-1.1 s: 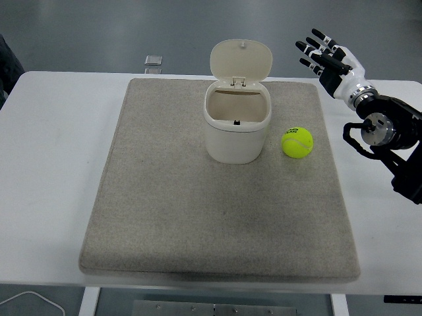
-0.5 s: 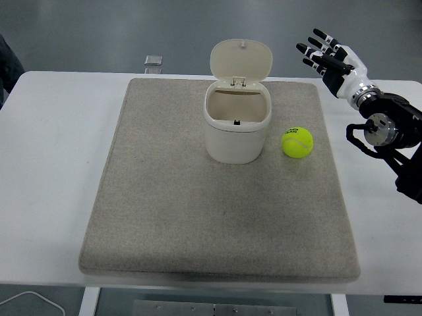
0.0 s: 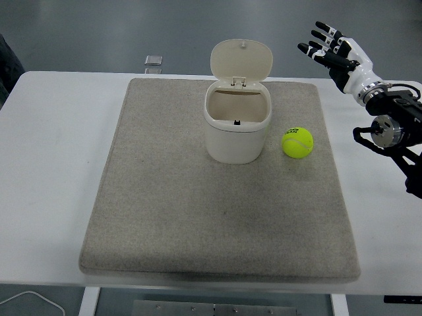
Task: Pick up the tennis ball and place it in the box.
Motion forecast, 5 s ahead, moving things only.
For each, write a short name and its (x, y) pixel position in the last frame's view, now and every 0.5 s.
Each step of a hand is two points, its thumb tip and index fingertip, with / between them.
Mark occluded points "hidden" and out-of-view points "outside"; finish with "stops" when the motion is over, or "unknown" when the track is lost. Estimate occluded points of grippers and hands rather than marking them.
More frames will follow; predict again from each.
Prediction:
yellow tennis ball: (297, 143) (297, 143) (297, 143) (297, 143) (297, 142) (295, 141) (295, 140) (296, 138) (299, 134) (330, 122) (347, 104)
black and white robot hand: (314, 58)/(299, 45) (298, 65)/(313, 29) (318, 90)/(322, 47) (313, 146)/(299, 103) (305, 153)/(291, 111) (296, 157)/(282, 115) (291, 156)/(277, 123) (290, 153)/(277, 127) (292, 148)/(280, 127) (322, 136)/(309, 115) (340, 119)/(325, 96)

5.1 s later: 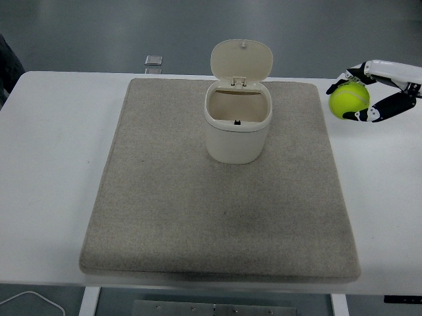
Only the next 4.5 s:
yellow tennis ball: (349, 101) (295, 92) (261, 89) (252, 88) (247, 88) (243, 115) (228, 122) stops
black and white robot hand: (343, 116)/(327, 93) (292, 109)/(272, 85) (257, 105)/(238, 83) (246, 104)/(229, 82) (240, 103)/(223, 80) (239, 109)/(214, 69) (245, 115)/(216, 74) (301, 112)/(274, 74) (328, 94)/(316, 58) (328, 63)/(331, 36)

